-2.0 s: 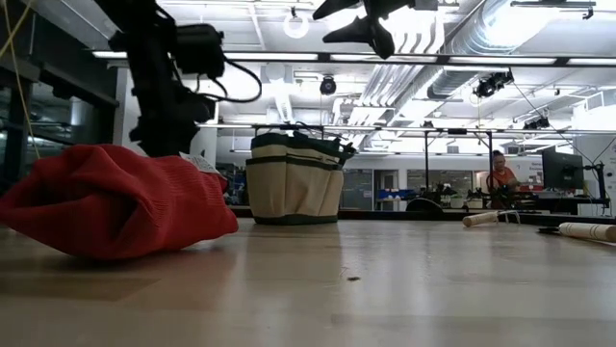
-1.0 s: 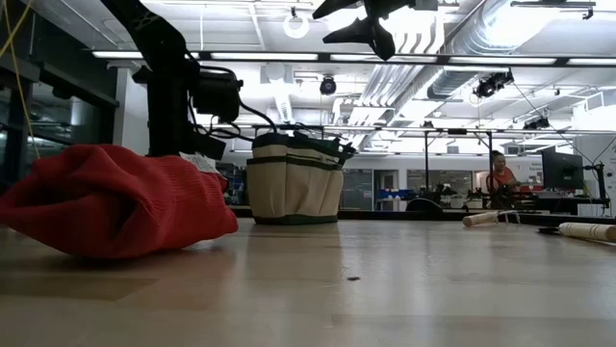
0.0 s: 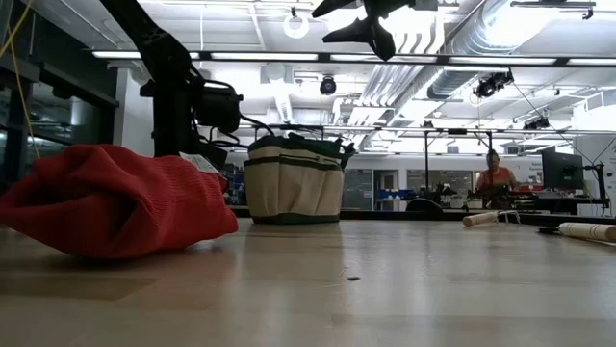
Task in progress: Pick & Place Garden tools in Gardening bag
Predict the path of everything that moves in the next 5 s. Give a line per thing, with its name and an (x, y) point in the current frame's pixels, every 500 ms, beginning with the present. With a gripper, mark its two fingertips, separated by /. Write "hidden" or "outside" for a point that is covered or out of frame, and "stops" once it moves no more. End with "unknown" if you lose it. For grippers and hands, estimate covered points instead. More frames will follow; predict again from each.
black pruning shears: hidden hidden hidden hidden (228, 90) (250, 63) (250, 66) (246, 80) (248, 97) (252, 102) (256, 107)
robot's left gripper: (175, 212)/(179, 213) (167, 213)/(167, 213) (161, 183)/(161, 183) (203, 101)/(203, 101) (244, 3)/(244, 3) outside (258, 2)/(258, 2) (256, 28)/(256, 28) (257, 41)/(257, 41) (269, 45)/(269, 45) (265, 49)/(265, 49)
robot's right gripper: (316, 17)/(325, 38) (316, 17)/(324, 38) (316, 16)/(324, 38) (315, 15)/(324, 37) outside/(314, 9) outside/(315, 1) (328, 2)/(341, 16) (362, 4)/(375, 15) (369, 16)/(382, 25) stops

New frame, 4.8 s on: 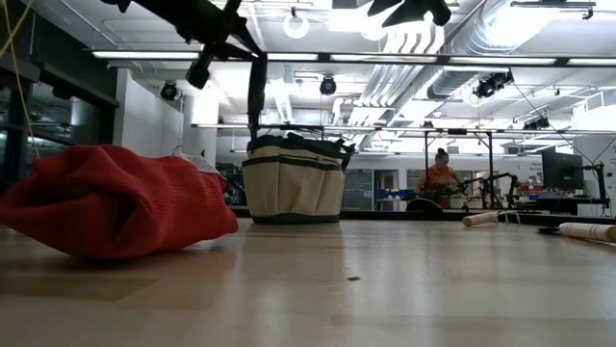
black pruning shears: (257, 104) (254, 108) (253, 103) (252, 102) (254, 100) (256, 97) (249, 109) (254, 104) (257, 112) (261, 114) (256, 123)
robot's left gripper: (267, 48)/(267, 48) (268, 52)/(268, 52) (262, 45)/(262, 45) (268, 48)/(268, 48) (267, 40)/(267, 40) (266, 40)/(266, 40) (261, 52)/(261, 52) (264, 45)/(264, 45) (273, 59)/(273, 59) (273, 53)/(273, 53) (268, 63)/(268, 63)

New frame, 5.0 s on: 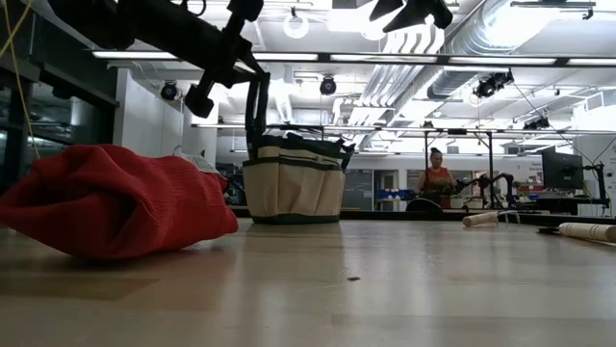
black pruning shears: (256, 123) (252, 129) (252, 134) (256, 140) (258, 144) (258, 149) stops
robot's left gripper: (268, 63)/(268, 63) (264, 68)/(264, 68) (264, 79)/(264, 79) (275, 78)/(275, 78) (277, 89)/(277, 89) (275, 92)/(277, 88) (262, 97)/(273, 81) (247, 81)/(260, 64) (243, 72)/(257, 56) (249, 71)/(263, 55) (257, 64)/(268, 46)
robot's right gripper: (371, 22)/(383, 31) (371, 24)/(383, 32) (371, 24)/(383, 32) (371, 24)/(384, 33) (371, 25)/(384, 33) (372, 27)/(385, 35) (372, 27)/(385, 35) (373, 28)/(385, 37) (382, 45)/(394, 57) (420, 68)/(439, 79) (465, 104)/(492, 107)

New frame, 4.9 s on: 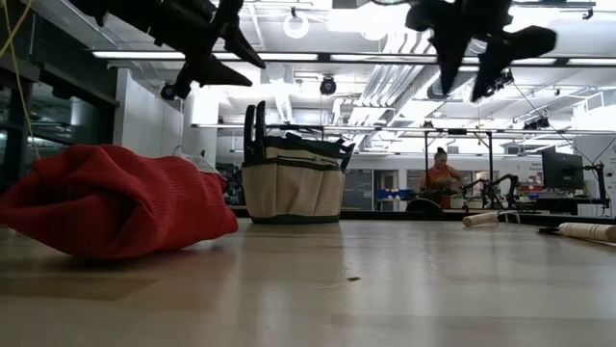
wooden-handled trowel: (580, 231) (580, 231) (580, 231) (580, 231) (580, 231) (554, 210) (510, 174) (475, 146) hidden hidden hidden
robot's left gripper: (256, 67)/(268, 50) (244, 58)/(255, 41) (229, 60)/(240, 44) (224, 61)/(235, 45) (224, 61)/(234, 45) (224, 61)/(234, 45) (228, 56)/(237, 40) outside outside outside outside
robot's right gripper: (454, 97)/(479, 102) (498, 143)/(529, 142) (524, 183)/(561, 181) (571, 213)/outside (576, 238)/outside (583, 238)/(612, 238) (576, 223)/(588, 224) (457, 106)/(463, 112) outside outside outside

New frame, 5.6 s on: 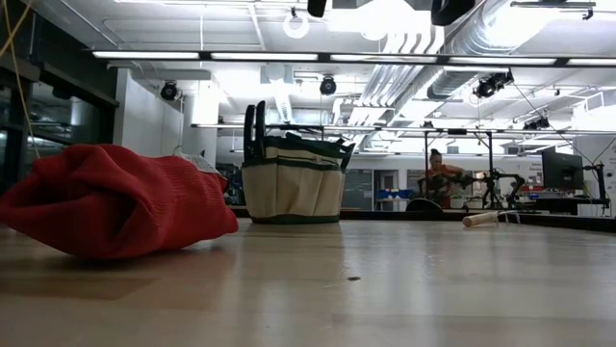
wooden-handled trowel: hidden hidden hidden hidden hidden hidden hidden hidden (352, 7) (346, 22) (348, 44)
robot's left gripper: outside outside outside outside outside outside outside outside outside (357, 0)/outside (360, 25)/(359, 21)
robot's right gripper: outside outside outside outside outside outside outside outside outside outside/(397, 14) (383, 9)/(385, 25)

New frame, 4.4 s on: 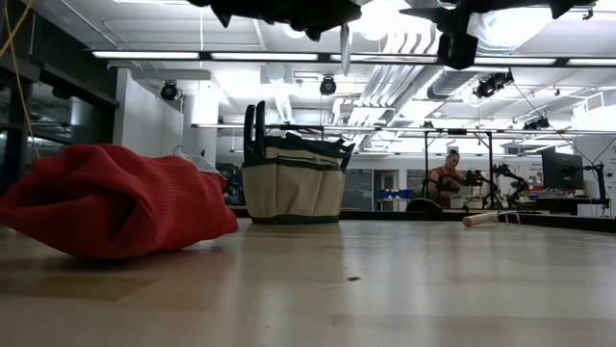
wooden-handled trowel: (346, 19) (348, 41) (352, 62) (354, 68) (354, 68) (354, 69) (353, 71) (357, 74) (366, 81) (374, 87) (360, 87)
robot's left gripper: outside (358, 19)/(357, 15) (368, 52)/(368, 48) (369, 59)/(369, 56) (369, 59)/(369, 56) (368, 60)/(369, 56) (368, 61)/(369, 58) (368, 62)/(369, 57) (367, 65)/(369, 57) (345, 82)/(347, 75) (292, 93)/(294, 87)
robot's right gripper: outside/(399, 11) (386, 9)/(388, 25) (373, 8)/(378, 28) (349, 10)/(354, 28) (350, 18)/(355, 30) (346, 29)/(350, 37) (346, 25)/(349, 30) (346, 25)/(348, 30) (350, 36)/(353, 40) (366, 47)/(369, 50) (355, 43)/(357, 46)

